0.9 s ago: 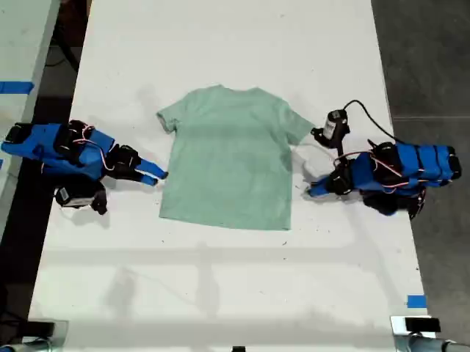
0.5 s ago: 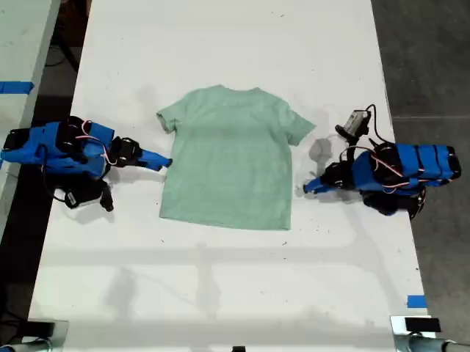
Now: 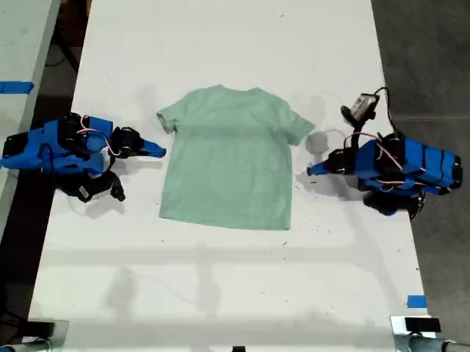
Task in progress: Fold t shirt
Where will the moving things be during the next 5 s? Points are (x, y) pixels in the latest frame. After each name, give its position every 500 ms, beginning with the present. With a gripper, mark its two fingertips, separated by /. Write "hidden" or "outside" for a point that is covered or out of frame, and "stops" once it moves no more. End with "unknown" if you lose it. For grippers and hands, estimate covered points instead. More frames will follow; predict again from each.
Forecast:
robot's left gripper: (165, 155)/(165, 155) (163, 146)/(163, 146) (163, 146)/(163, 146) (163, 146)/(163, 146) (163, 146)/(163, 146) (163, 146)/(163, 146) (162, 140)/(162, 140) stops
robot's right gripper: (316, 172)/(312, 171) (326, 127)/(311, 121) (310, 123)/(307, 122) (278, 111)/(277, 111) (240, 137)/(230, 136) (279, 136)/(273, 135) (313, 181)/(312, 181) stops

